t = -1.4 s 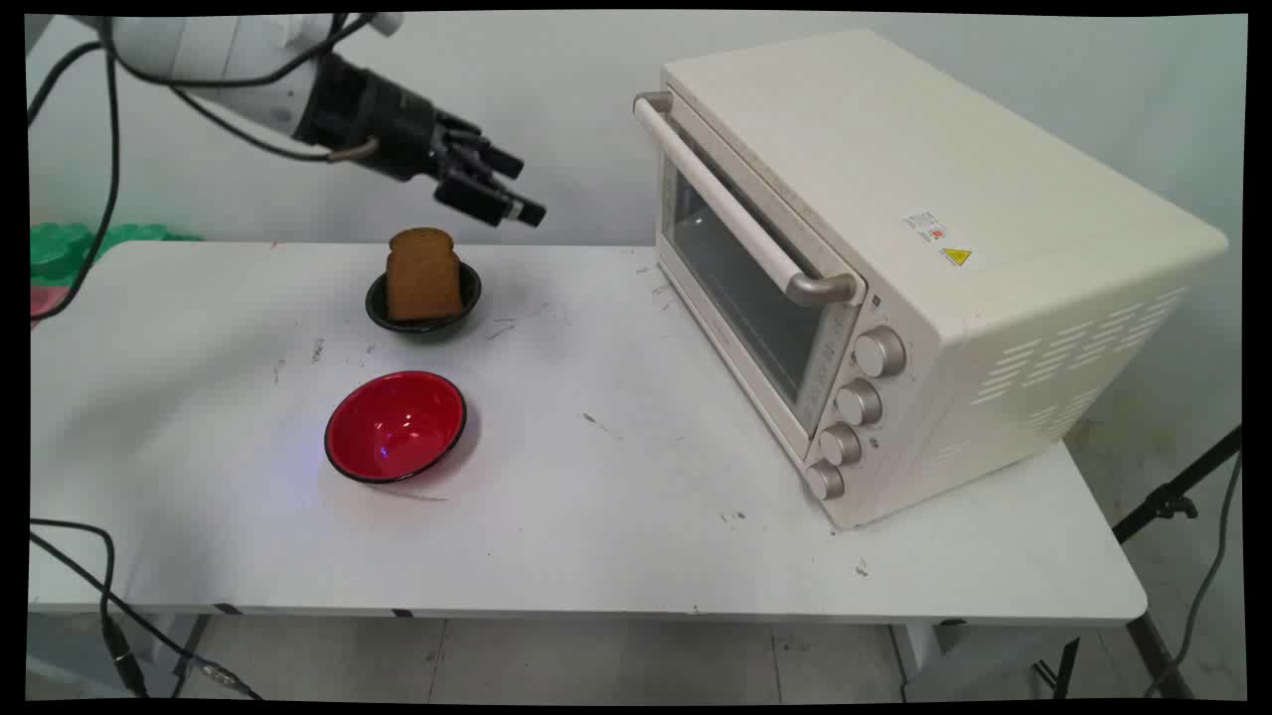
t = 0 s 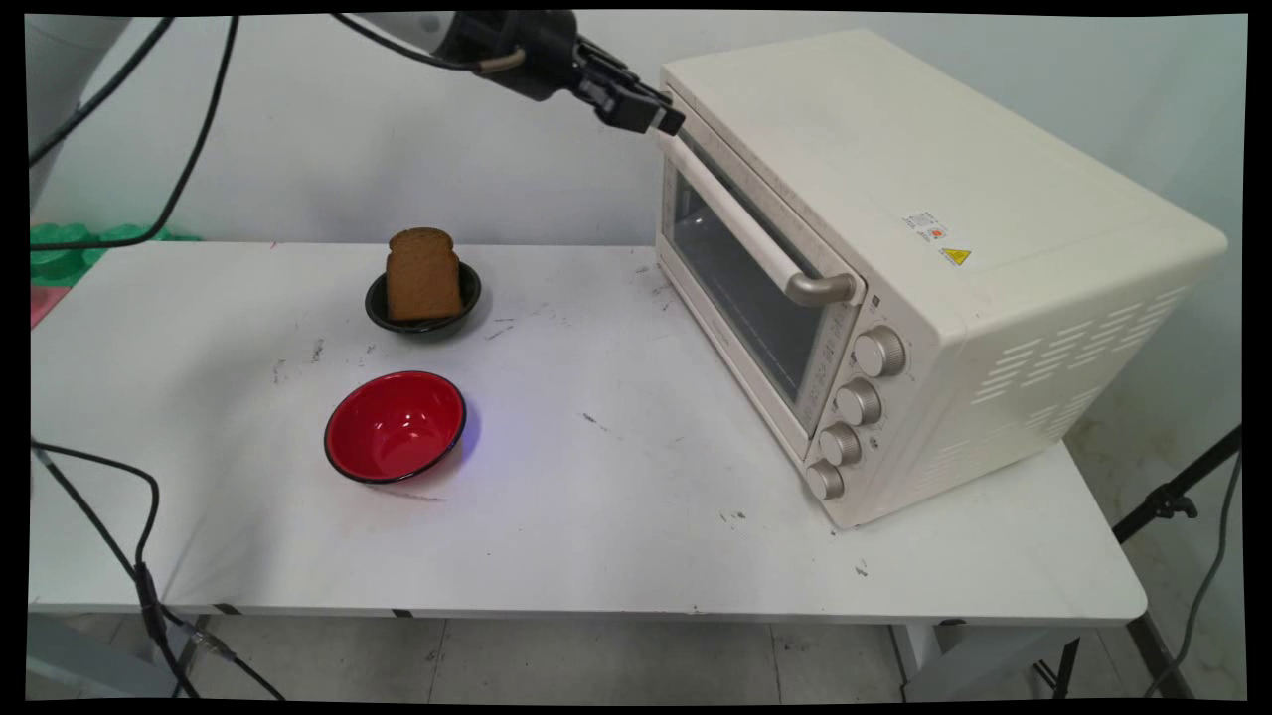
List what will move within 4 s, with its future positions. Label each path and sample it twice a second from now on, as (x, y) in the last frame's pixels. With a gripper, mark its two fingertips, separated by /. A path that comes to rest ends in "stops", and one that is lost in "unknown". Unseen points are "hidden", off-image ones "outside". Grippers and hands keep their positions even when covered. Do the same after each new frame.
glass oven door with handle: (741, 262) (741, 262) (741, 262) (736, 264) (729, 267) (715, 273) (695, 283) (678, 295) (662, 306)
black robot gripper: (680, 125)/(668, 103) (698, 133)/(688, 120) (712, 150)/(705, 140) (713, 167)/(707, 157) (709, 182)/(703, 173) (683, 201)/(677, 191) (649, 222)/(644, 213) (620, 245)/(616, 235) (594, 267)/(590, 257)

